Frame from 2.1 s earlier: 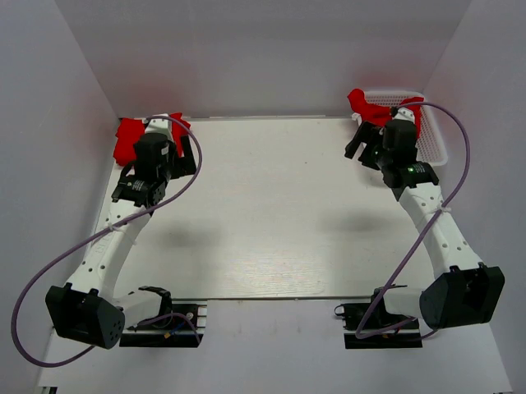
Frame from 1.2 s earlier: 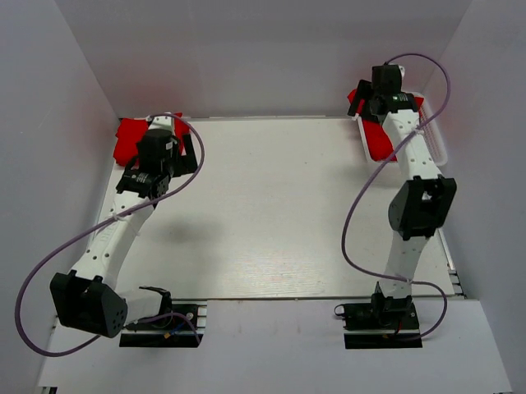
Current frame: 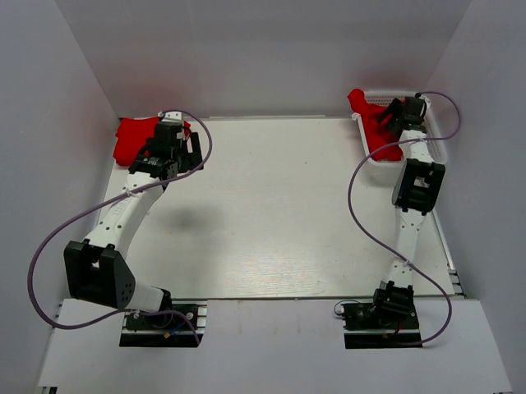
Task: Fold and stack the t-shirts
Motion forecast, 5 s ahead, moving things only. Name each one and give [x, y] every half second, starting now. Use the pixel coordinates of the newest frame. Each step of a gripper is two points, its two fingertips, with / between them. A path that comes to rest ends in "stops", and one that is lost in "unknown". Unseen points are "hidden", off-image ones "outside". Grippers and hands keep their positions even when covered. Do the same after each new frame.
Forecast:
red t-shirt: [385, 126] [385, 125] [392, 110] [400, 88] [367, 89] [310, 136] [266, 188] stops
robot's left gripper: [168, 164]/[196, 161] [167, 164]/[195, 161] [168, 160]/[196, 157] [168, 154]/[196, 151] [169, 155]/[198, 152] [167, 155]/[196, 150] [170, 160]/[198, 154] [172, 163]/[200, 158] [172, 163]/[200, 158] [181, 160]/[207, 156] [205, 183]/[225, 178]
robot's right gripper: [381, 120]/[396, 131] [385, 123]/[385, 123] [414, 79]/[414, 79] [438, 33]/[438, 33] [392, 15]/[392, 15] [300, 57]/[300, 57] [271, 157]/[275, 156] [275, 150]/[300, 146] [328, 122]/[360, 125] [322, 150]/[352, 151] [306, 198]/[329, 196]

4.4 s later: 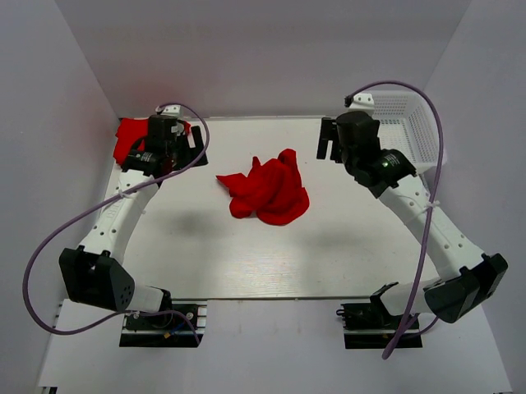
red t-shirt: [267, 190] [267, 190] [267, 190] [269, 190] [272, 186] [275, 157] [276, 135] [278, 142] [283, 134] [289, 103] [276, 149]
robot's left gripper: [178, 161]/[205, 157] [204, 180]/[225, 175] [221, 182]/[224, 181] [226, 182]/[226, 182] [223, 168]/[223, 168] [192, 97]/[192, 97] [132, 67]/[132, 67] [111, 39]/[111, 39] [173, 30]/[173, 30] [169, 56]/[169, 56] [177, 158]/[177, 158]
robot's right gripper: [324, 144]/[354, 145] [307, 197]/[332, 194] [299, 197]/[318, 196] [300, 202]/[311, 202] [315, 199]/[315, 199] [368, 142]/[368, 142] [443, 98]/[443, 98] [503, 66]/[503, 66] [415, 24]/[415, 24] [413, 70]/[413, 70] [362, 187]/[362, 187]

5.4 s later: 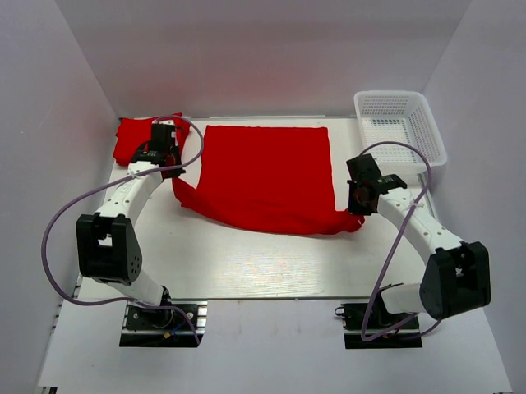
red t-shirt: [267, 181] [266, 187] [265, 193] [265, 195] [265, 195] [266, 195] [277, 203] [302, 220] stops
robot's left gripper: [173, 172]/[173, 172] [163, 203]/[163, 203] [154, 238]/[176, 221] [165, 196]/[189, 182] [218, 205]/[240, 199] [216, 211]/[238, 205] [219, 204]/[241, 198] [210, 196]/[235, 192] [168, 197]/[191, 186] [169, 188]/[188, 178] [175, 188]/[191, 182]
robot's right gripper: [357, 213]/[357, 213] [345, 254]/[345, 254] [341, 257]/[364, 261] [321, 186]/[347, 186] [285, 141]/[307, 139] [289, 167]/[311, 166] [310, 183]/[332, 187] [341, 228]/[366, 236] [320, 150]/[346, 153] [308, 139]/[332, 138] [307, 133]/[330, 132]

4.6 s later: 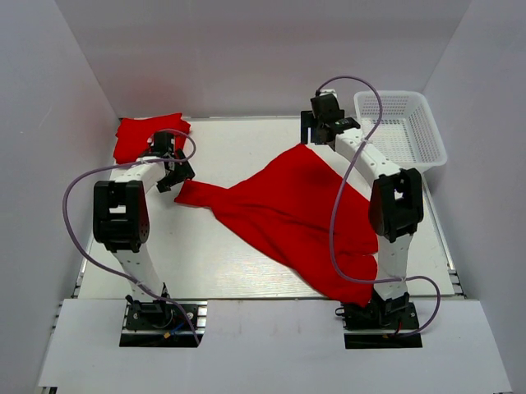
red t-shirt: [302, 220] [302, 220] [302, 220] [302, 220] [302, 220] [302, 220] [302, 220] [302, 220] [302, 220] [302, 220] [297, 178]
robot's left gripper: [170, 188]/[189, 179] [175, 187]/[192, 181] [181, 185]/[188, 183] [189, 184]/[189, 184] [181, 183]/[181, 183] [180, 183]/[180, 183] [181, 183]/[181, 183] [181, 181]/[181, 181] [181, 181]/[181, 181] [181, 179]/[181, 179] [172, 131]/[172, 131]
robot's right gripper: [308, 138]/[332, 138] [307, 134]/[331, 133] [309, 134]/[332, 133] [310, 134]/[333, 133] [300, 137]/[321, 136] [295, 142]/[316, 141] [291, 143]/[310, 144] [303, 144]/[303, 144] [300, 150]/[300, 150] [304, 142]/[304, 142] [349, 89]/[349, 89]

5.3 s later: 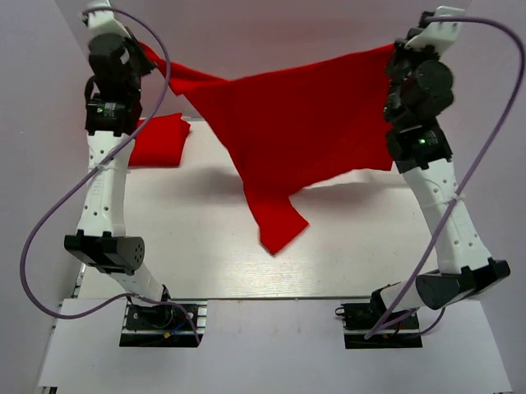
red t-shirt: [294, 129] [285, 154] [276, 179] [266, 201] [275, 200] [278, 198] [280, 201] [282, 206] [283, 210] stops
robot's left gripper: [138, 48]/[138, 48] [63, 7]/[63, 7] outside [143, 55]/[143, 55] [196, 125]/[196, 125] [200, 117]/[200, 117] [200, 137]/[200, 137] [208, 170]/[208, 170] [209, 187]/[209, 187] [209, 209]/[219, 208] [203, 199]/[225, 196]
robot's right gripper: [412, 35]/[412, 35] [524, 4]/[524, 4] outside [399, 100]/[399, 100] [354, 129]/[354, 129] [352, 106]/[352, 106] [356, 109]/[356, 109] [358, 118]/[358, 118] [365, 128]/[365, 128] [367, 141]/[368, 141] [356, 143]/[376, 140]

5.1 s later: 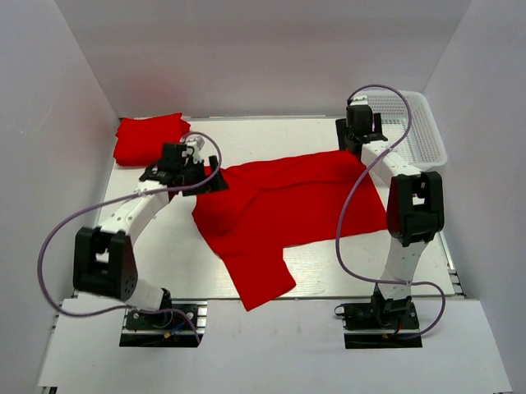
red t-shirt: [284, 213] [284, 213] [274, 205] [268, 194] stops
robot's left gripper: [206, 190]/[227, 187] [212, 193]/[233, 188] [208, 176]/[230, 171] [207, 159]/[227, 156] [205, 159]/[226, 157] [192, 181]/[216, 178] [193, 264]/[218, 258] [198, 270]/[223, 266] [213, 267]/[231, 267] [210, 274]/[225, 273] [217, 275]/[217, 275]
robot's right gripper: [350, 142]/[375, 139] [322, 141]/[346, 136] [316, 163]/[337, 161] [316, 168]/[337, 168] [318, 162]/[340, 162] [322, 167]/[347, 167] [341, 210]/[366, 216] [350, 216]/[375, 225] [354, 219]/[378, 230] stops

